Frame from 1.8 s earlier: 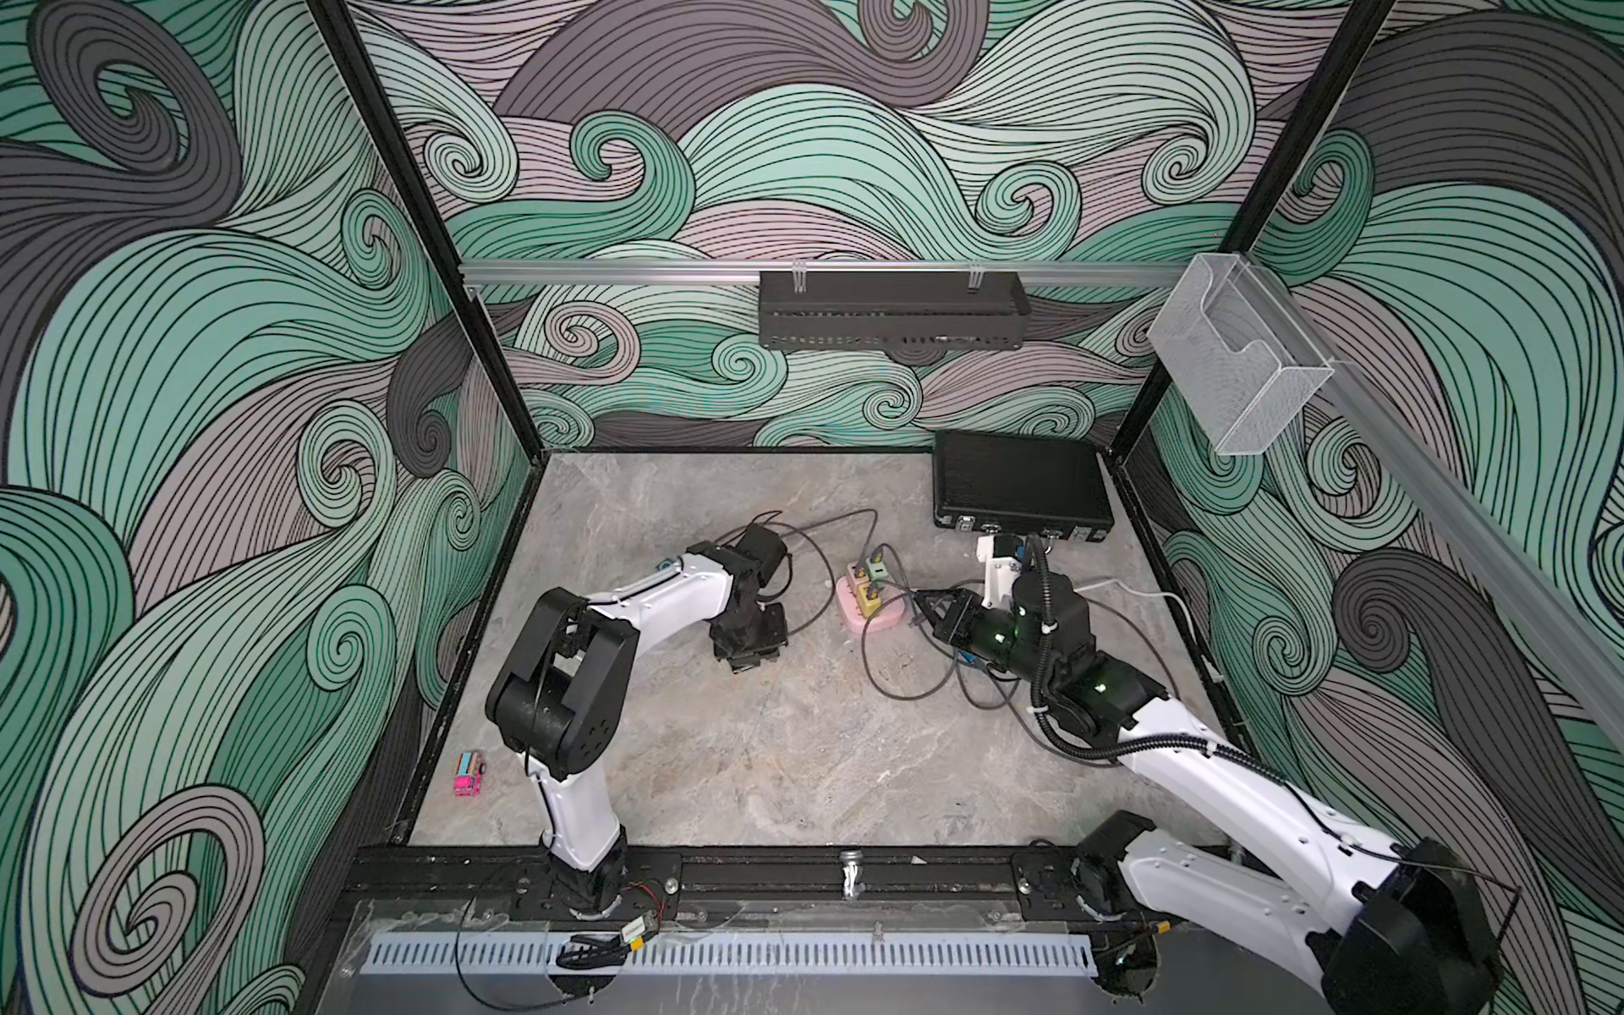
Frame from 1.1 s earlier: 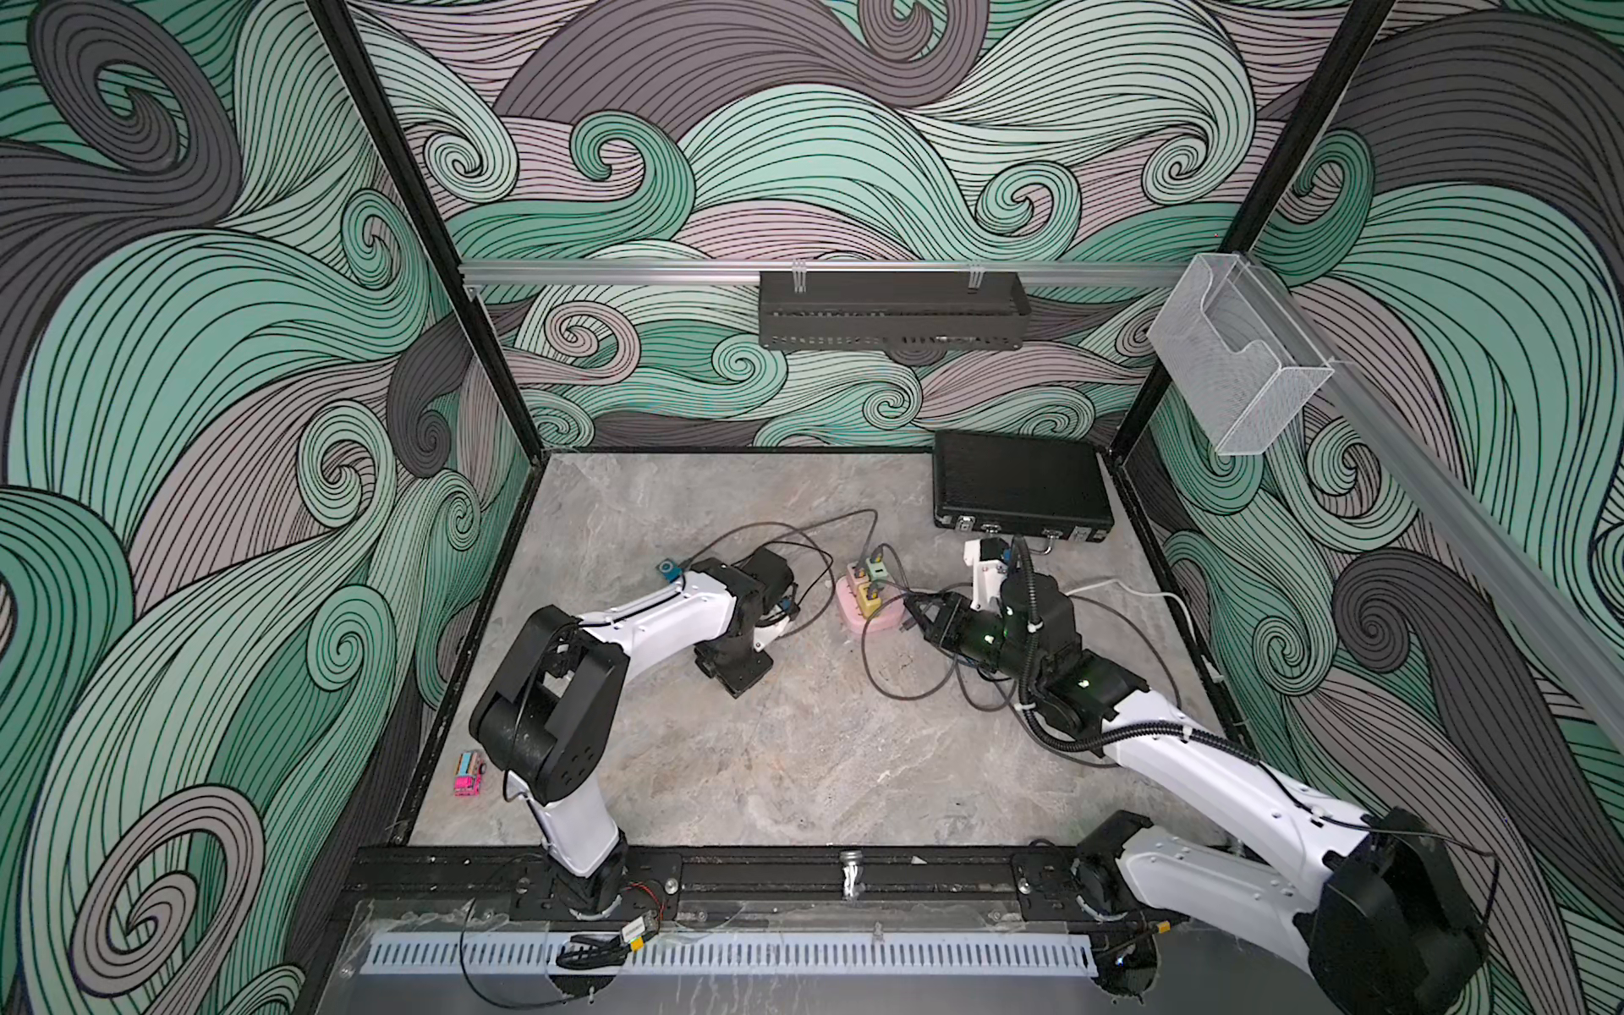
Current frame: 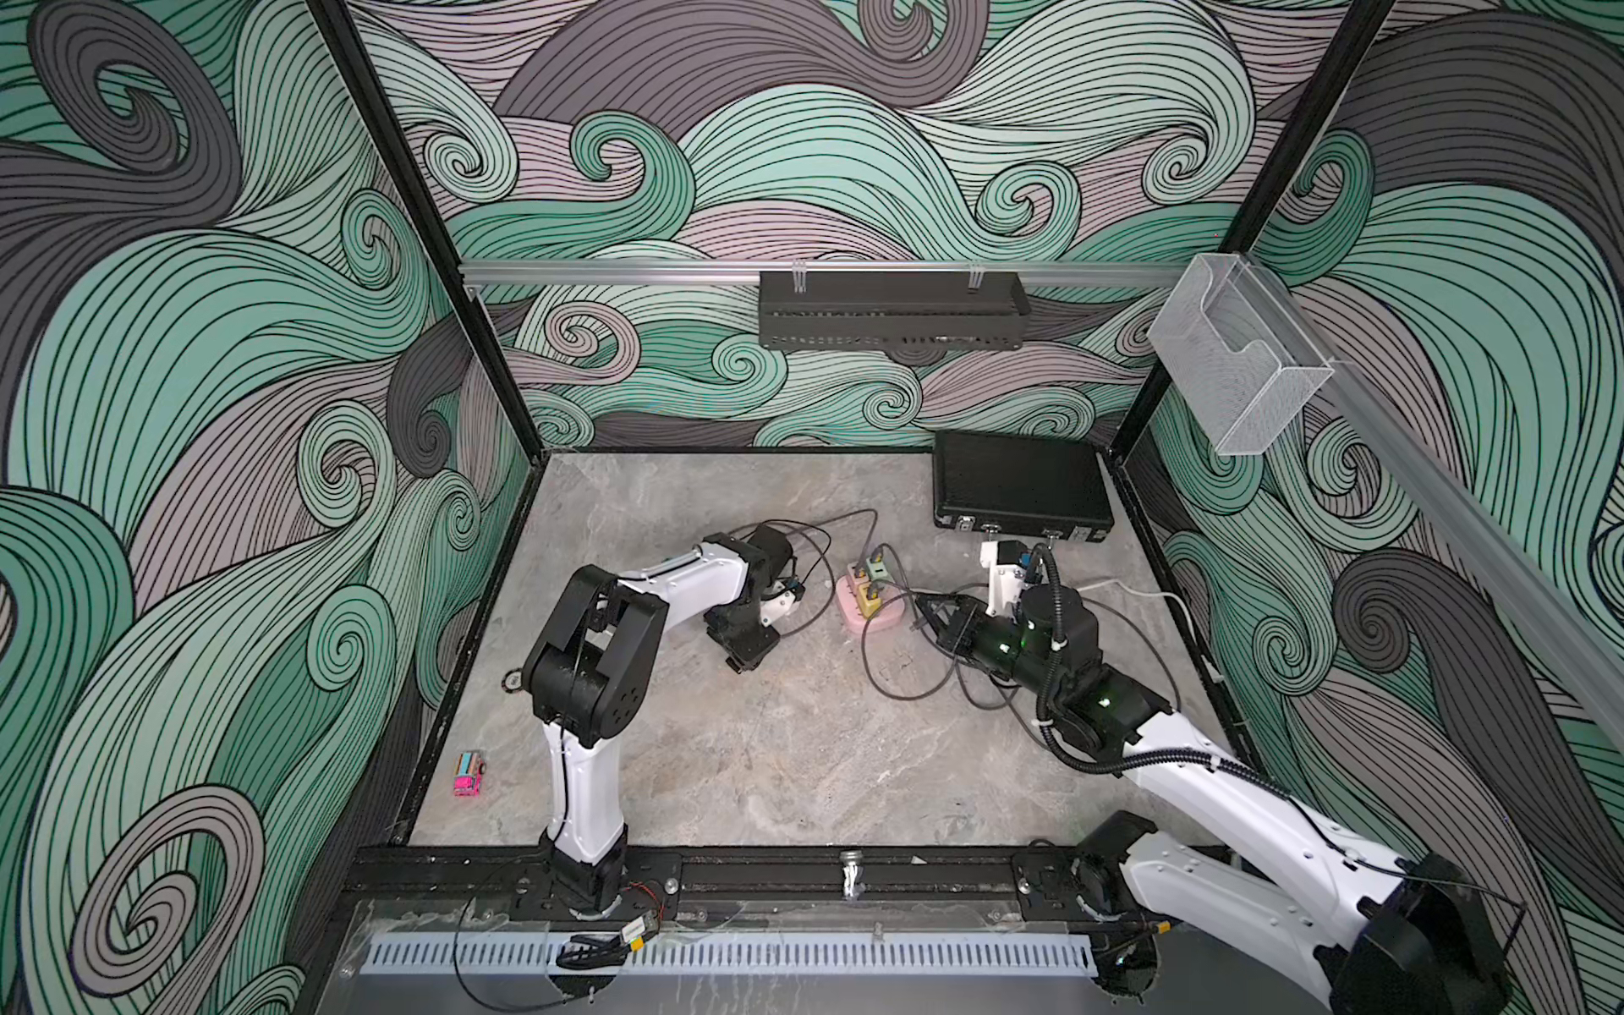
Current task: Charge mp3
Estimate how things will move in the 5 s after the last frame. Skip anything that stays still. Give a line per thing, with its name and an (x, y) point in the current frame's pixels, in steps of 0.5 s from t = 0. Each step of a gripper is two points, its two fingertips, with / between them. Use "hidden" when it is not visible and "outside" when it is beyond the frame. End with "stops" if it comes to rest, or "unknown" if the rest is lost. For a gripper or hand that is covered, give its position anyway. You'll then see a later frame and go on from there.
small black mp3 player: (738, 662) (733, 662) (756, 667) (763, 607) (773, 575) (783, 573) (786, 580) (786, 579) (784, 579) stops
grey charging cable: (969, 672) (969, 672) (959, 665) (919, 660) (887, 653) (881, 650) stops
robot's left gripper: (734, 649)/(752, 667) (735, 655)/(746, 662) (756, 660)/(767, 659) (753, 598)/(761, 591) (772, 573)/(777, 565) (776, 571)/(783, 564) (778, 579)/(786, 572) stops
robot's right gripper: (918, 599)/(920, 599) (924, 603)/(925, 604) (884, 593)/(885, 592) (829, 575)/(831, 574) (795, 561)/(796, 560) (797, 547)/(799, 546) (796, 548)/(798, 546) (794, 549)/(795, 548) (789, 552)/(791, 551) (788, 555)/(789, 554) (776, 564)/(777, 562)

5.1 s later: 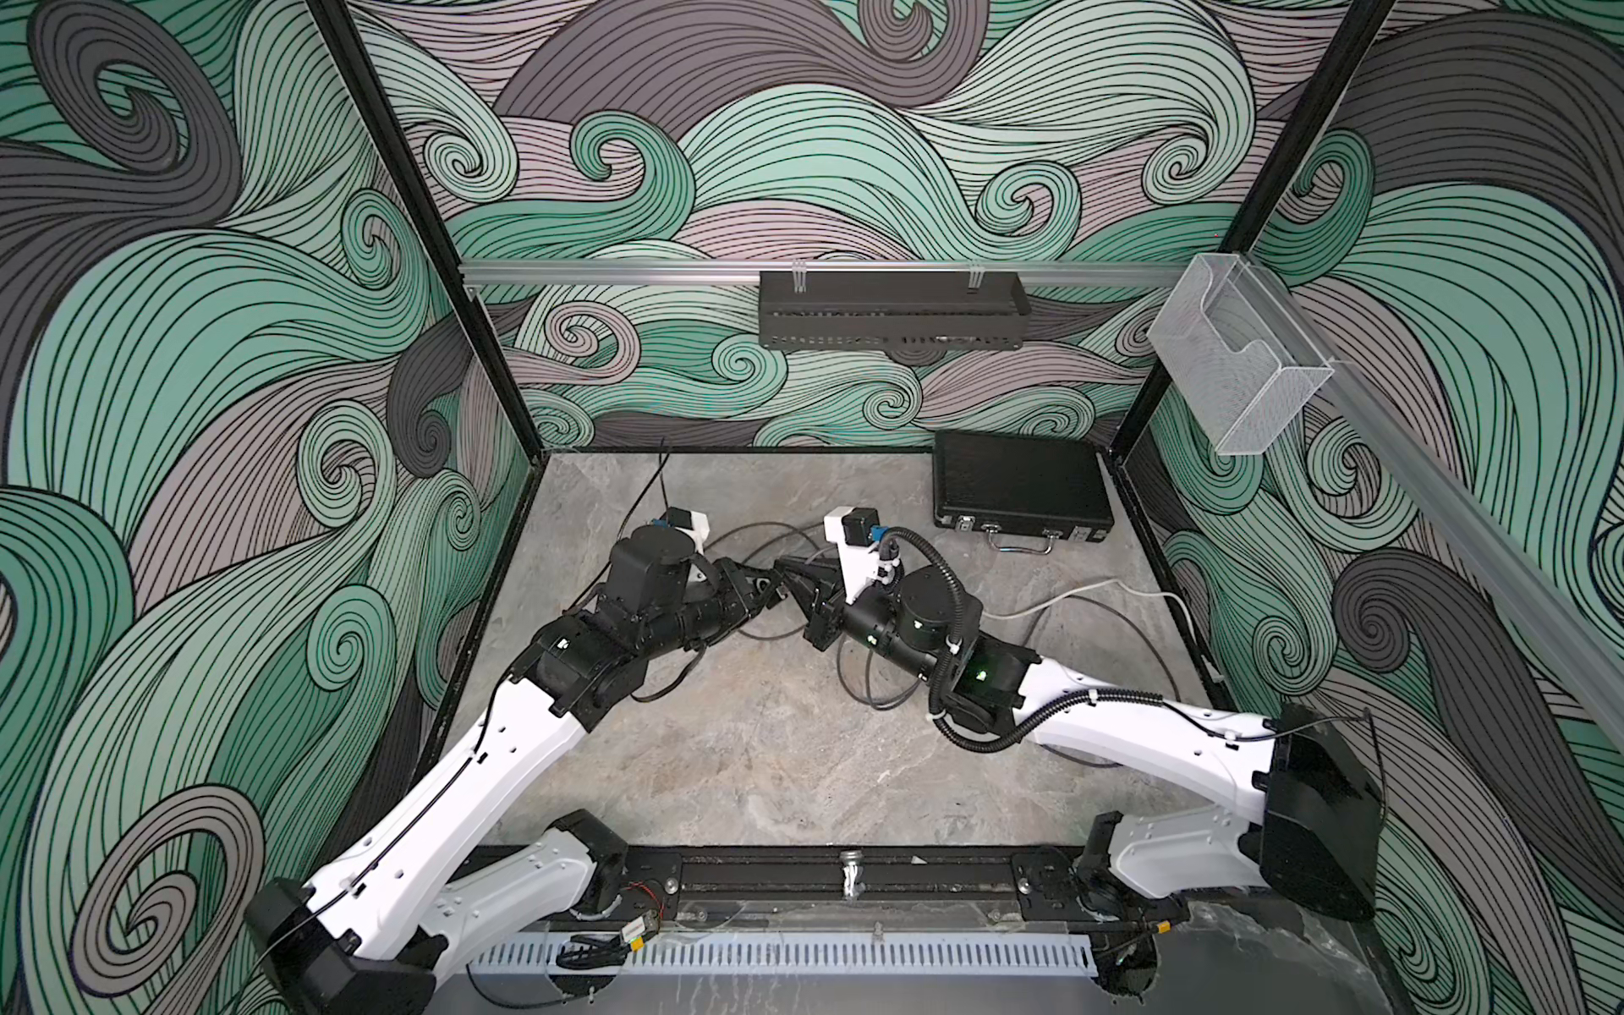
small black mp3 player: (771, 586) (764, 591) hidden hidden hidden hidden (660, 698) stops
grey charging cable: (868, 652) (856, 677) (848, 726) stops
robot's left gripper: (768, 588)/(777, 582) (727, 614)/(737, 608) (662, 704)/(673, 698) (653, 704)/(672, 696) (642, 692)/(669, 682) (615, 552)/(652, 541) (596, 572)/(637, 566) (579, 599)/(639, 586) (575, 589)/(633, 574) (593, 596)/(649, 586) (594, 591)/(651, 583)
robot's right gripper: (775, 566)/(776, 565) (764, 627)/(795, 600) (883, 606)/(915, 614) (981, 572)/(1016, 591) (1017, 569)/(1054, 590) (1024, 567)/(1069, 582) (1023, 569)/(1073, 580) (1030, 581)/(1082, 590) (1024, 582)/(1083, 591) (1004, 582)/(1063, 583) (1006, 581)/(1065, 582)

